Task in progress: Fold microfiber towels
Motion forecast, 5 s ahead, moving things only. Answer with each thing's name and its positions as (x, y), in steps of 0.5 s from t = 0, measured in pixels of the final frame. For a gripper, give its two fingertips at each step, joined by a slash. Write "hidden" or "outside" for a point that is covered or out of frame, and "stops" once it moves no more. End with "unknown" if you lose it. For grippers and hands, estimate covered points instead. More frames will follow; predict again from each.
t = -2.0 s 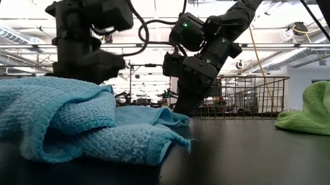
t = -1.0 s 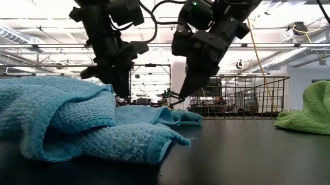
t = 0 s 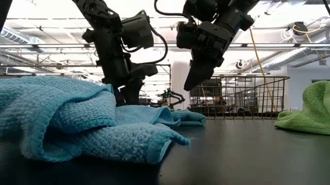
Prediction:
folded blue towel: (159, 118) (161, 116) (160, 112) (163, 114) (165, 116) (165, 117) (165, 117) (165, 117) (174, 117) (185, 118) (184, 118)
robot's left gripper: (128, 118)/(136, 116) (137, 109)/(138, 109) (143, 96)/(143, 96) (152, 96)/(153, 96) (145, 107)/(152, 105) (138, 101)/(145, 98) (141, 100)/(148, 98) (147, 104)/(153, 101) (158, 118)/(158, 117) (168, 111)/(168, 110) (164, 114)/(164, 113)
robot's right gripper: (186, 87)/(186, 89) (186, 87)/(186, 89) (189, 88)/(188, 91) (189, 89)/(189, 91) (192, 90)/(192, 93) (195, 92)/(195, 95) (195, 104)/(197, 107) (173, 72)/(174, 75) (189, 62)/(189, 62) (216, 87)/(217, 89) (216, 103)/(221, 111)

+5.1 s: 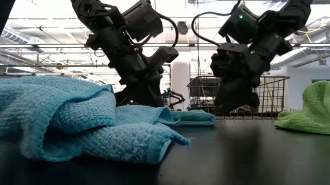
folded blue towel: (184, 118) (184, 118) (195, 118) (198, 118) (198, 118) (199, 99) (200, 75) (202, 67) (203, 69) (215, 71) (209, 72)
robot's left gripper: (164, 114)/(164, 114) (163, 117)/(168, 114) (174, 122)/(178, 118) (172, 123)/(176, 119) (159, 100)/(163, 97) (150, 82)/(154, 79) stops
robot's right gripper: (215, 105)/(220, 114) (207, 113)/(213, 123) (201, 118)/(205, 124) (206, 124)/(207, 124) (207, 124)/(207, 124) (183, 48)/(183, 48) (197, 35)/(197, 36) (213, 60)/(213, 60) (209, 56)/(209, 56) (214, 54)/(214, 54) (212, 57)/(212, 57)

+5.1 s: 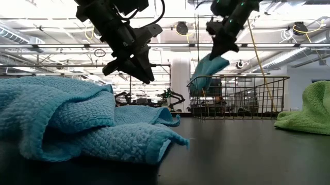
folded blue towel: (207, 71) (212, 85) (217, 99) (223, 107) (229, 109) (232, 111) (234, 112) (235, 112) (238, 114) stops
robot's right gripper: (211, 61)/(211, 61) (212, 78)/(212, 78) (212, 86)/(212, 86) (230, 103)/(230, 103) (238, 104)/(238, 104) (247, 105)/(249, 103) (234, 95)/(236, 95) (239, 105)/(239, 105) (231, 90)/(231, 90) (229, 56)/(229, 56) (231, 69)/(231, 69)

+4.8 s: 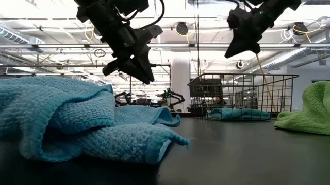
folded blue towel: (238, 114) (238, 114) (230, 113) stops
wire basket: (242, 97) (242, 97) (235, 98) stops
robot's left gripper: (150, 82)/(153, 80) (150, 82)/(153, 80) (150, 82)/(153, 80) (150, 82)/(153, 80) (150, 83)/(153, 80) (144, 80)/(147, 77) (135, 61)/(138, 59) (101, 77)/(105, 76) (87, 81)/(90, 81) (64, 107)/(67, 108) (68, 107)/(73, 108)
robot's right gripper: (225, 56)/(225, 56) (245, 90)/(245, 90) (241, 94)/(241, 94) (248, 86)/(248, 86) (241, 76)/(241, 76) (228, 64)/(228, 64) (240, 55)/(240, 55) (234, 67)/(234, 67) (218, 62)/(218, 62) stops

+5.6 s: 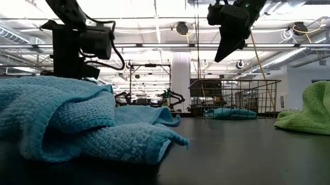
robot's left gripper: (65, 109)/(72, 113) (62, 116)/(68, 122) (66, 120)/(66, 120) (66, 115)/(68, 118) (65, 113)/(70, 119) (67, 109)/(72, 115) (61, 115)/(65, 121) (60, 118)/(63, 121) (83, 107)/(83, 107) (125, 42)/(125, 42) (133, 5)/(133, 5)

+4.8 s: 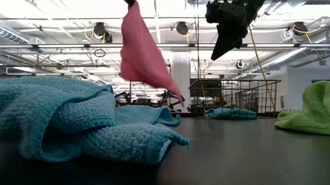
pink towel: (144, 58) (148, 62) (153, 67) (160, 67) (167, 67) (173, 68) (169, 71) (167, 72) (168, 74) (168, 77) (168, 80)
robot's left gripper: (133, 6)/(133, 6) (136, 10)/(136, 10) (143, 14)/(143, 14) (153, 22)/(153, 22) (161, 18)/(161, 18) (173, 15)/(174, 15) (169, 21)/(169, 21) (168, 22)/(168, 22) (169, 21)/(169, 20) (159, 22)/(159, 22) (161, 15)/(161, 15)
robot's right gripper: (213, 59)/(213, 59) (196, 45)/(196, 45) (192, 41)/(192, 41) (179, 37)/(179, 37) (186, 54)/(186, 54) (180, 40)/(180, 41) (180, 40)/(181, 41) (163, 39)/(163, 40) (162, 66)/(164, 66) (174, 49)/(175, 48) (172, 50)/(173, 50)

